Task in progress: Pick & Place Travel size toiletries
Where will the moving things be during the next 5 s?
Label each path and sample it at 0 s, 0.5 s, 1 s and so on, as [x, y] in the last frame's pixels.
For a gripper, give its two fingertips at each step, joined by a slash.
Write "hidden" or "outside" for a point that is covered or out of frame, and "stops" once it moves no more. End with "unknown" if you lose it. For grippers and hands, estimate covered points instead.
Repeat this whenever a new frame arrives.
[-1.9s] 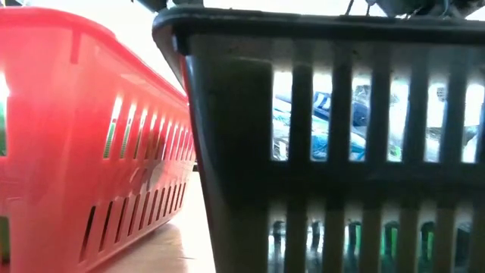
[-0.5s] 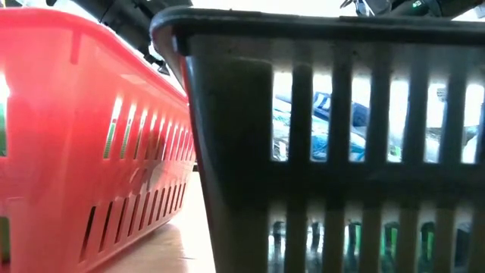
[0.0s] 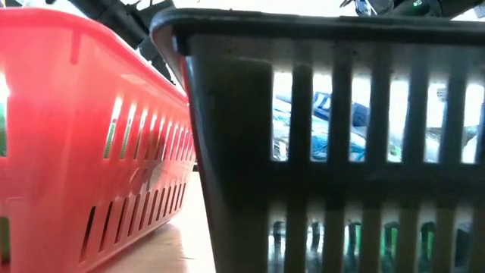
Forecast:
left gripper: [171, 99]/[193, 91] [140, 99]/[171, 91] [117, 106]/[152, 99] [117, 106]/[152, 99] [117, 106]/[152, 99] [117, 106]/[152, 99] [115, 106]/[148, 99] [106, 102]/[136, 99] [88, 96]/[120, 92] [71, 90]/[104, 86] [53, 83]/[87, 80]

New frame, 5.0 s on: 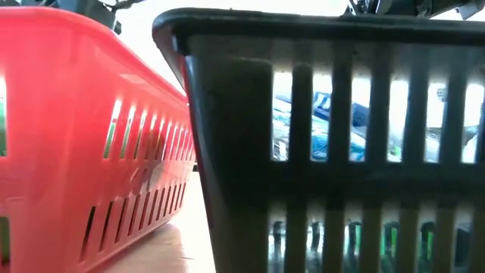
left gripper: [53, 83]/[87, 80] [52, 83]/[86, 80] [51, 83]/[85, 80] [49, 83]/[83, 80] [49, 99]/[83, 95] [57, 107]/[88, 104] [61, 110]/[91, 106] [61, 110]/[91, 106] [64, 112]/[88, 109] stops

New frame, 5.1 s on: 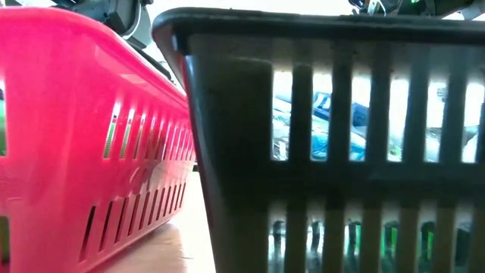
green toiletry pack: hidden hidden hidden hidden [125, 14] [84, 7] [95, 25] [87, 40] [57, 64] stops
left gripper: [67, 112]/[85, 110] [68, 110]/[87, 108] [87, 87]/[106, 85] [103, 50]/[125, 44] [104, 19]/[133, 10] [70, 11]/[101, 6] [64, 25]/[94, 17] [58, 37]/[93, 30] [53, 49]/[106, 46] [77, 52]/[128, 48] [121, 64]/[161, 60]

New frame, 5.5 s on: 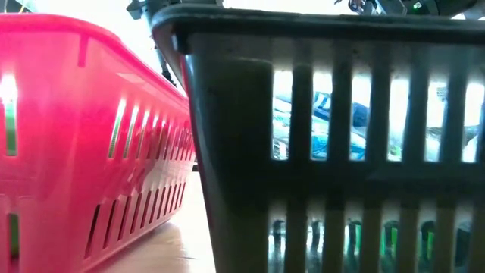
left gripper: [165, 76]/[193, 72] [158, 84]/[187, 80] [140, 92]/[171, 88] [102, 98]/[132, 94] [96, 105]/[127, 102] [104, 116]/[134, 112] [114, 130]/[144, 126] [117, 134]/[146, 130] [120, 138]/[147, 134] [125, 140]/[152, 136] [148, 140]/[171, 136]

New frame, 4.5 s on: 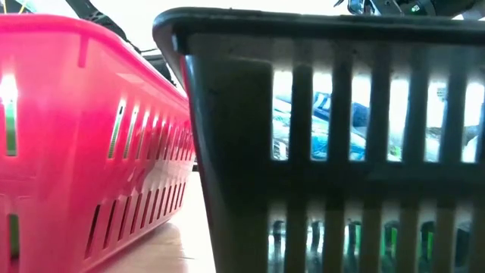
left gripper: [125, 140]/[152, 136] [148, 140]/[171, 136] [140, 136]/[163, 133] [121, 136]/[144, 133] [129, 144]/[152, 140] [140, 152]/[163, 148] [144, 152]/[167, 148] [144, 152]/[167, 148] [148, 144]/[171, 140] [148, 139]/[171, 136] [148, 136]/[171, 133]

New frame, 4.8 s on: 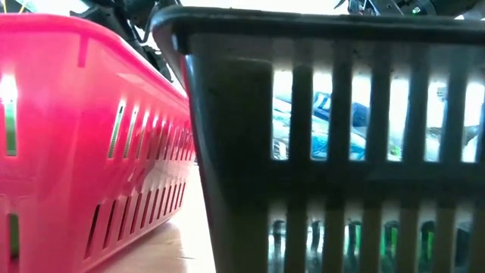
left gripper: [148, 136]/[171, 133] [148, 136]/[171, 133] [148, 136]/[171, 133] [152, 140]/[174, 136] [155, 148]/[178, 144] [155, 148]/[178, 144] [155, 148]/[178, 144] [155, 140]/[179, 136] [155, 131]/[181, 127] [154, 109]/[182, 106] [152, 68]/[182, 68]

